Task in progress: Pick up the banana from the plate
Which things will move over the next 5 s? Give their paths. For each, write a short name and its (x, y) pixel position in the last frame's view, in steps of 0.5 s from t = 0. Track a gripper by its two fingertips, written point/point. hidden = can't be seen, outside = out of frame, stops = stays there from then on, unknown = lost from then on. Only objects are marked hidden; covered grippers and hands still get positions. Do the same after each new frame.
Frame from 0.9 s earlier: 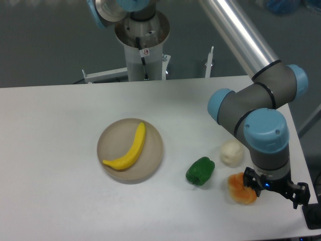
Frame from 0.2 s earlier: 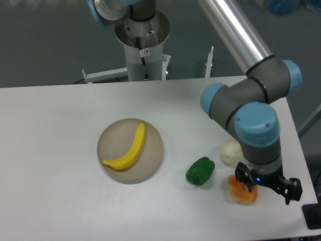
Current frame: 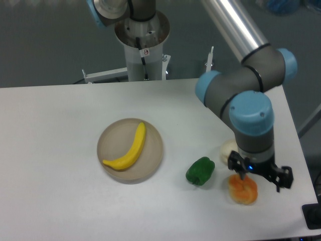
yellow banana: (130, 151) (130, 151) (130, 151) (130, 151) (130, 151) (129, 151) (127, 151) (129, 152) (167, 152) (209, 143) (225, 144)
gripper: (279, 189)/(246, 178) (237, 155)/(207, 145) (192, 141)/(165, 131) (161, 144)/(136, 135) (148, 147)/(124, 138) (145, 149)/(123, 140) (139, 149)/(130, 146) (141, 150)/(133, 147) (179, 151)/(171, 148) (226, 142)/(216, 138) (242, 143)/(233, 139)

